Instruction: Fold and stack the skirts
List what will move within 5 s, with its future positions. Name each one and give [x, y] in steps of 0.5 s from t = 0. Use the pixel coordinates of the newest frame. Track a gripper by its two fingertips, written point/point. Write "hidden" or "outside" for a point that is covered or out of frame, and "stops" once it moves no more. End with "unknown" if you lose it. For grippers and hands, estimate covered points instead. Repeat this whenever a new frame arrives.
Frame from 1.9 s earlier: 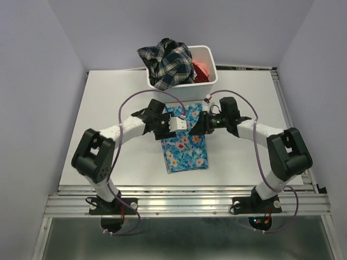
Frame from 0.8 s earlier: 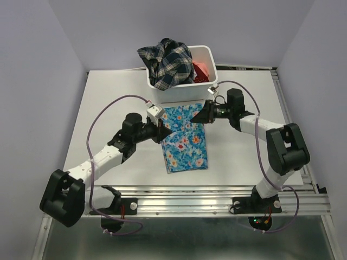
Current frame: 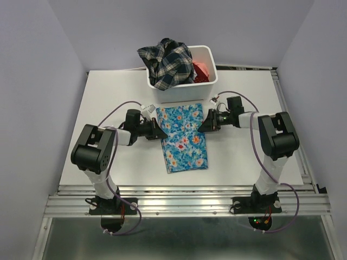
blue floral skirt: [183, 138] [183, 136] [183, 136] [183, 136] [183, 136] [183, 136] [183, 136] [182, 143] [184, 156] [186, 163] [185, 162]
robot's left gripper: [167, 135]/[167, 135] [165, 133]/[165, 133] [160, 131]/[160, 131] [152, 122]/[162, 129] [158, 150]/[154, 167] [178, 155]/[172, 170] [180, 154]/[178, 164] [179, 165]/[179, 165] [178, 184]/[178, 184] [185, 176]/[185, 176] [184, 153]/[184, 153]
robot's right gripper: [198, 130]/[199, 130] [200, 133]/[200, 133] [201, 133]/[201, 133] [197, 132]/[199, 132] [184, 132]/[186, 131] [183, 139]/[185, 139] [183, 139]/[185, 139] [182, 137]/[185, 136] [183, 115]/[188, 113] [185, 138]/[187, 136] [183, 144]/[185, 142]

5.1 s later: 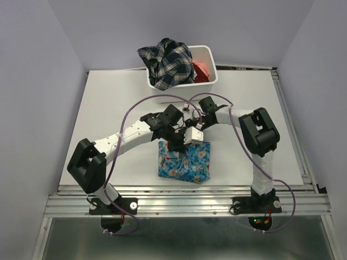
blue floral skirt: [184, 161] [183, 160] [183, 160] [183, 160] [183, 160] [183, 160] [183, 160] [184, 155] [187, 152] stops
robot's left gripper: [184, 151]/[184, 151] [185, 143]/[185, 143] [181, 140]/[182, 148] [174, 131]/[178, 138] [173, 147]/[173, 147] [173, 149]/[173, 149] [172, 150]/[172, 150] [170, 149]/[170, 149] [168, 147]/[168, 147] [167, 146]/[167, 146] [155, 121]/[167, 125]
robot's right gripper: [183, 144]/[185, 143] [183, 145]/[185, 143] [180, 137]/[185, 133] [194, 106]/[201, 103] [191, 156]/[195, 149] [184, 169]/[189, 158] [185, 165]/[189, 155] [193, 152]/[193, 152] [208, 142]/[208, 142] [205, 144]/[209, 144] [197, 123]/[207, 119]

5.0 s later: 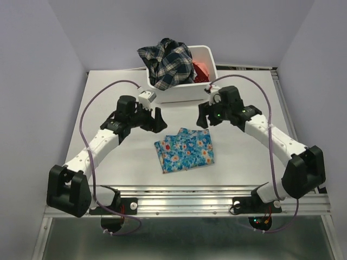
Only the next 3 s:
blue floral skirt: [186, 151] [185, 151] [228, 131] [247, 101] [248, 97] stops
robot's left gripper: [155, 121]/[166, 125] [136, 120]/[149, 122] [133, 119]/[146, 120] [137, 118]/[150, 121] [131, 102]/[146, 105] [124, 95]/[140, 99] [116, 114]/[134, 122]
robot's right gripper: [197, 123]/[207, 119] [184, 154]/[194, 146] [224, 133]/[237, 128] [245, 105]/[257, 99] [245, 95]/[258, 90] [248, 82]/[265, 74] [239, 136]/[254, 132]

